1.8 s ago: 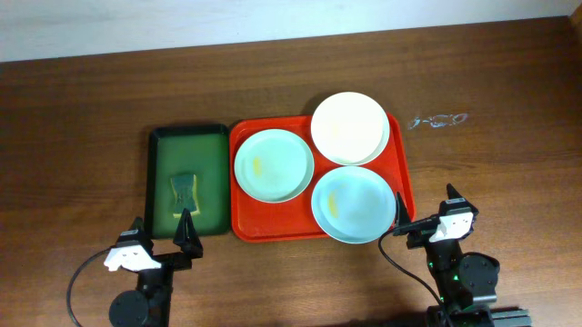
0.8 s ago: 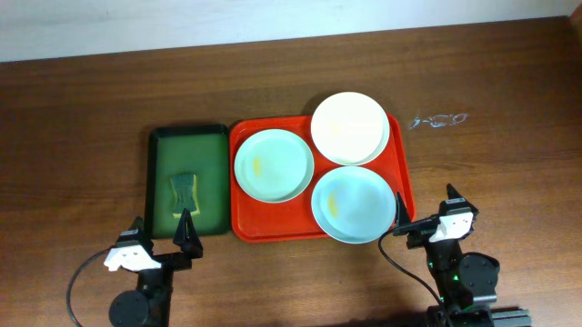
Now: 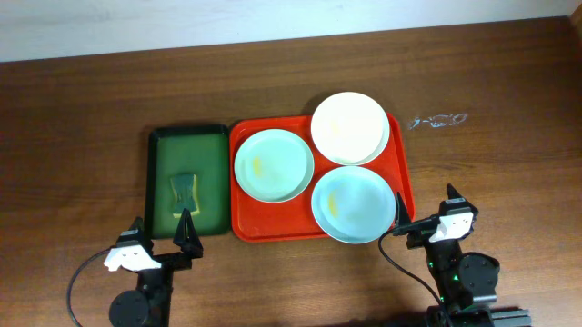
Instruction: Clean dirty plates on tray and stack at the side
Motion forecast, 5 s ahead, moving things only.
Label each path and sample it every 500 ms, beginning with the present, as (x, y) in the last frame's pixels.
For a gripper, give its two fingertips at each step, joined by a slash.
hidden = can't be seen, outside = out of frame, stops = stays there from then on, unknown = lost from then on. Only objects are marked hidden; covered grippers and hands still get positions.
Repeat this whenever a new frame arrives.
robot's left gripper: (142, 218)/(184, 210) (142, 218)/(184, 210) (142, 218)/(184, 210) (142, 218)/(184, 210) (141, 218)/(184, 210) (141, 218)/(184, 210) (127, 208)/(175, 199) (128, 175)/(174, 158) (164, 194)/(187, 187) (161, 191)/(202, 181) (161, 190)/(202, 180)
robot's right gripper: (400, 194)/(447, 186) (400, 194)/(447, 186) (400, 194)/(447, 186) (400, 194)/(447, 186) (400, 194)/(447, 186) (399, 193)/(446, 187) (408, 185)/(457, 178) (366, 163)/(387, 163) (328, 165)/(357, 166) (318, 147)/(355, 147) (313, 150)/(331, 149)

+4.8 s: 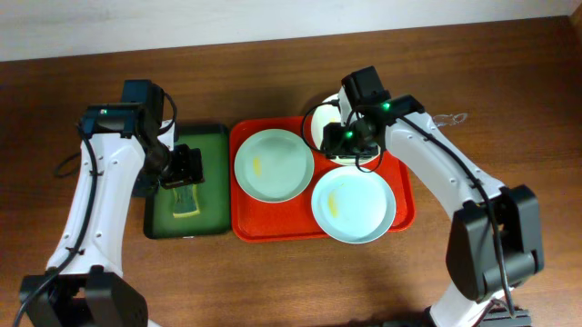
green and yellow sponge: (185, 195) (185, 195) (185, 195) (185, 195) (185, 195) (185, 195) (185, 197) (171, 145) (184, 147) (188, 150) (244, 167)
robot's left gripper: (161, 190)/(202, 180) (161, 189)/(201, 180) (162, 189)/(200, 180) (173, 190)/(195, 185) (179, 191)/(192, 188) (178, 193)/(192, 190) (186, 196)/(186, 196) (171, 135)/(171, 135) (191, 137)/(191, 137) (191, 141)/(191, 141) (248, 160)/(248, 160)
robot's right gripper: (322, 150)/(341, 150) (308, 162)/(320, 162) (307, 164)/(314, 165) (310, 166)/(310, 166) (310, 166)/(310, 166) (310, 166)/(310, 166) (310, 166)/(310, 166) (308, 171)/(308, 171) stops

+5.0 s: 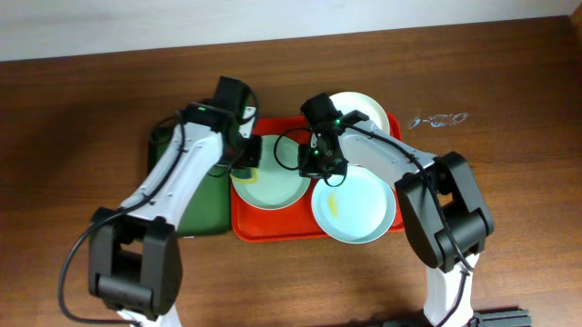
green and yellow sponge: (244, 167) (249, 169) (255, 173) (249, 174) (251, 169) (256, 163) (254, 167) (205, 164) (216, 169) (252, 165) (254, 174)
robot's left gripper: (248, 160)/(248, 160) (252, 162)/(252, 162) (270, 165)/(270, 165) (258, 175)/(258, 175) (254, 168)/(254, 168) (264, 159)/(264, 159) (271, 165)/(271, 165) (220, 153)/(220, 153) (223, 156)/(223, 156) (261, 164)/(261, 164) (283, 176)/(283, 176)

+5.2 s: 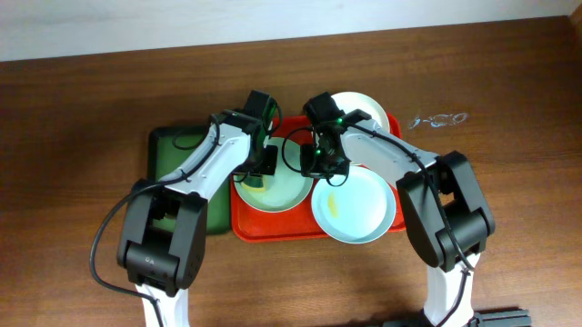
green and yellow sponge: (255, 177) (256, 175) (184, 174) (185, 181) (187, 188) stops
pale green plate: (274, 174) (274, 174) (274, 174) (273, 174) (273, 174) (270, 165) (265, 142) (206, 137) (199, 114) (182, 107) (182, 98)
robot's left gripper: (260, 171)/(260, 171) (262, 170)/(262, 170) (184, 165)/(184, 165) (187, 192)/(189, 192) (138, 147)/(176, 134) (89, 151)/(130, 123) stops
robot's right gripper: (310, 174)/(310, 174) (310, 174)/(310, 174) (310, 174)/(310, 174) (310, 174)/(310, 174) (307, 172)/(310, 172) (314, 173)/(314, 173) (303, 142)/(303, 142) (248, 129)/(248, 129) (239, 104)/(240, 104) (212, 91)/(212, 91) (209, 84)/(209, 84)

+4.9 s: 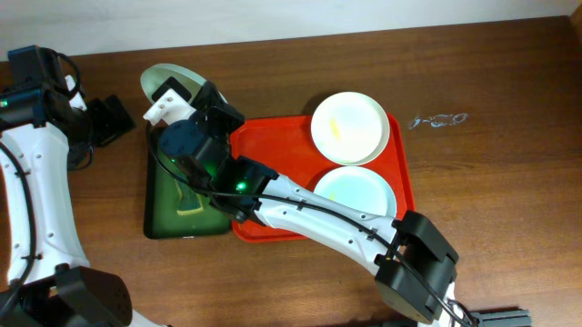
pale green plate: (180, 95) (190, 107) (200, 118) (260, 114) (413, 124) (449, 159) stops
robot's right gripper: (209, 84)/(209, 84) (209, 84)/(209, 84) (219, 94)/(219, 94) (294, 98)/(295, 98) (496, 149)/(496, 149) (483, 177)/(483, 177) (467, 168)/(480, 178) (387, 168)/(431, 180) (402, 193)/(424, 199) (389, 214)/(409, 218) (379, 215)/(399, 219)

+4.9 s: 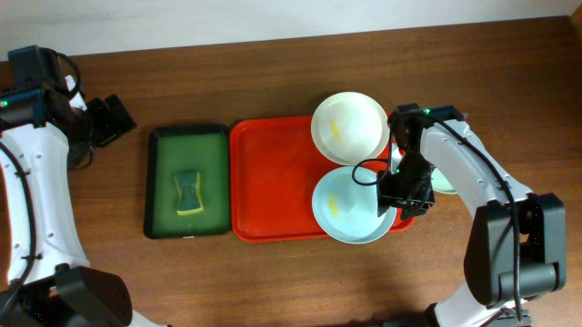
light blue plate: (354, 204) (354, 204) (354, 204) (354, 205) (334, 200) (290, 186) (292, 180) stops
robot's right gripper: (379, 215)/(399, 219) (379, 215)/(399, 218) (388, 207)/(403, 209) (391, 220)/(398, 221) (383, 221)/(383, 221) (322, 203)/(322, 203) (325, 196)/(330, 199) (326, 173)/(345, 177) (329, 181)/(340, 182) (331, 183)/(337, 184) (335, 186)/(335, 186)

